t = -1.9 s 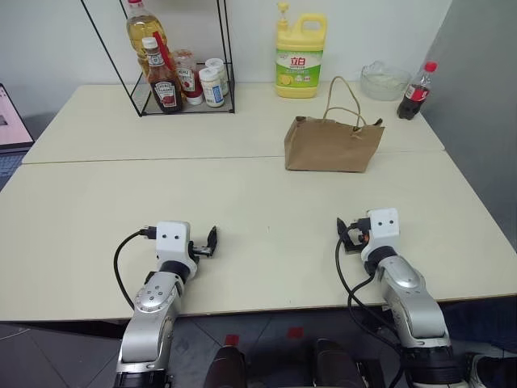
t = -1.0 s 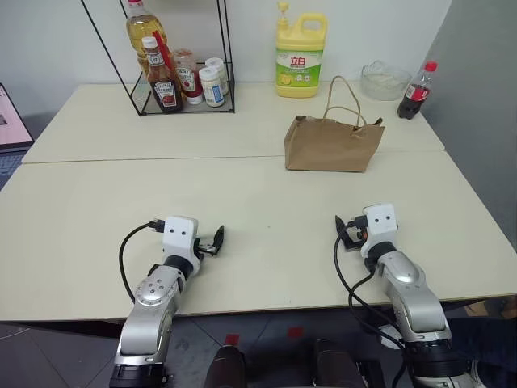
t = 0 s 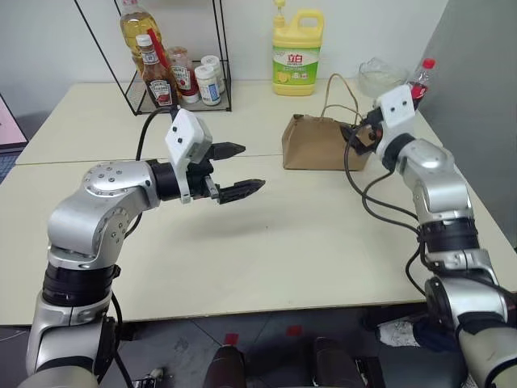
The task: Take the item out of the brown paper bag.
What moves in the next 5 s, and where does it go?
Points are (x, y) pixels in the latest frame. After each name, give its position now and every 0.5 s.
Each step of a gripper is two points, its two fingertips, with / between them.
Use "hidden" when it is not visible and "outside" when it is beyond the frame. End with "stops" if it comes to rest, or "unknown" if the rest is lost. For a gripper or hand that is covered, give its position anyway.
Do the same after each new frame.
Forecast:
brown paper bag: (330, 141) (328, 141) (326, 140) (321, 138) (296, 134) (263, 134) (240, 146) (215, 161) (218, 168) (226, 172) (230, 176)
left gripper: (246, 148)/(266, 181) (243, 142)/(264, 175) (241, 136)/(263, 169) (237, 134)/(260, 167) (224, 149)/(252, 175) (203, 165)/(236, 183) (190, 178)/(226, 193) (182, 183)/(218, 195) (177, 175)/(216, 189) (183, 167)/(220, 184) (185, 167)/(222, 182)
right gripper: (340, 126)/(374, 112) (338, 121)/(364, 103) (336, 115)/(354, 95) (328, 108)/(337, 94) (298, 90)/(306, 81) (261, 72)/(267, 67) (218, 79)/(224, 74) (195, 99)/(200, 94) (215, 118)/(219, 112) (221, 113)/(224, 109) (227, 123)/(231, 117)

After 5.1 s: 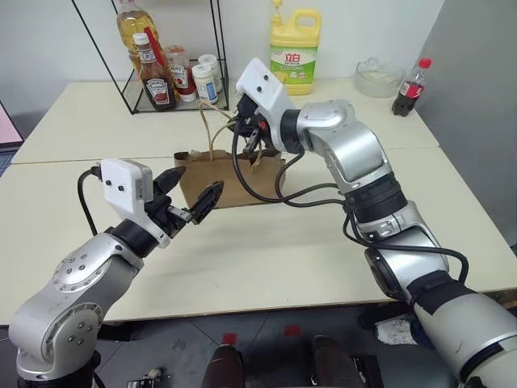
brown paper bag: (231, 177) (232, 177) (233, 177) (230, 178) (230, 187) (231, 189) (232, 191) (231, 213) stops
left gripper: (186, 167)/(223, 181) (185, 163)/(221, 180) (151, 130)/(179, 152) (192, 103)/(216, 131) (217, 139)/(226, 172) (221, 167)/(227, 200) (226, 194)/(229, 229) (234, 226)/(234, 263) (225, 213)/(215, 257) (224, 220)/(211, 259) (225, 228)/(211, 260)
right gripper: (229, 126)/(233, 120) (233, 146)/(249, 118) (250, 182)/(265, 146) (280, 196)/(308, 171) (296, 196)/(324, 176) (296, 193)/(324, 173) (296, 190)/(323, 171) (297, 188)/(326, 169) (308, 195)/(333, 172) (310, 226)/(327, 195) (309, 257)/(318, 220)

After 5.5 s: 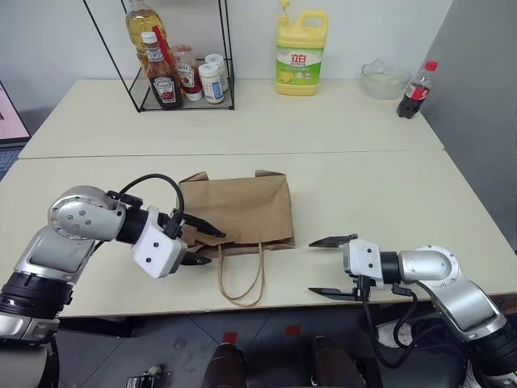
left gripper: (226, 235)/(212, 260) (234, 239)/(224, 259) (240, 249)/(234, 261) (246, 255)/(243, 259) (250, 256)/(248, 259) (250, 251)/(248, 255) (248, 248)/(246, 252) (250, 248)/(248, 252) (250, 248)/(248, 251) (251, 246)/(250, 249) (250, 140)/(249, 143)
right gripper: (308, 289)/(309, 245) (301, 293)/(299, 250) (293, 300)/(286, 258) (279, 306)/(269, 264) (255, 307)/(242, 266) (265, 311)/(259, 268) (287, 321)/(272, 277) (256, 316)/(245, 276) (250, 297)/(246, 286) (254, 291)/(253, 288) (252, 290)/(250, 287)

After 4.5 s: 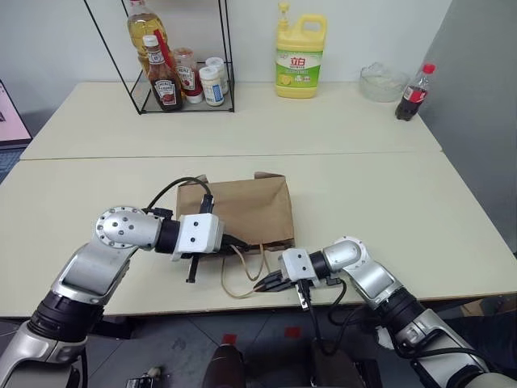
brown paper bag: (236, 215) (237, 204) (235, 191) (237, 181) (237, 180) (236, 179) (237, 180) (242, 184) (242, 187) (242, 185) (246, 184)
orange soda bottle: hidden (242, 205) (241, 201) (244, 195) (244, 194) (242, 193) (241, 194) (241, 197) (242, 195) (243, 195) (251, 196)
left gripper: (251, 246)/(250, 249) (250, 140)/(249, 143) (238, 120)/(238, 124) (243, 120)/(243, 123) stops
right gripper: (254, 291)/(253, 288) (252, 290)/(250, 287) (257, 285)/(256, 274) (276, 266)/(275, 224) (269, 206)/(276, 175) (229, 185)/(233, 171) (211, 175)/(213, 171) (242, 194)/(245, 182) (243, 214)/(241, 182) (242, 212)/(241, 181) (250, 211)/(248, 181)

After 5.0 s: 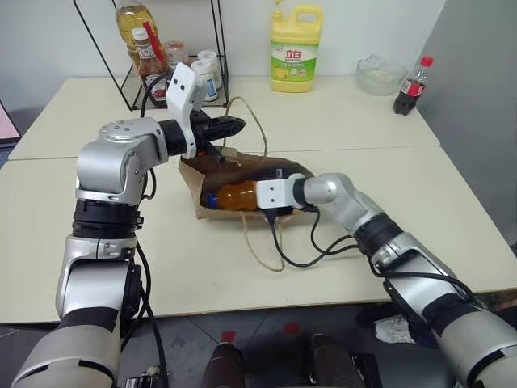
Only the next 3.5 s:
brown paper bag: (246, 184) (242, 188) (237, 191) (236, 192) (236, 194) (237, 193) (239, 190) (242, 189)
orange soda bottle: (251, 196) (277, 154) (302, 111) (360, 155) (376, 187) (375, 189) stops
left gripper: (245, 121)/(245, 124) (242, 122)/(242, 125) (240, 122)/(240, 125) (240, 123)/(240, 127) (241, 124)/(241, 128) (228, 121)/(242, 132) (153, 123)/(183, 130) (110, 146)/(149, 151)
right gripper: (250, 211)/(248, 181) (271, 174)/(282, 141) (293, 137)/(316, 101) (353, 173)/(371, 146) (372, 204)/(385, 176) (363, 201)/(379, 171) (352, 188)/(382, 167) (347, 192)/(384, 179)

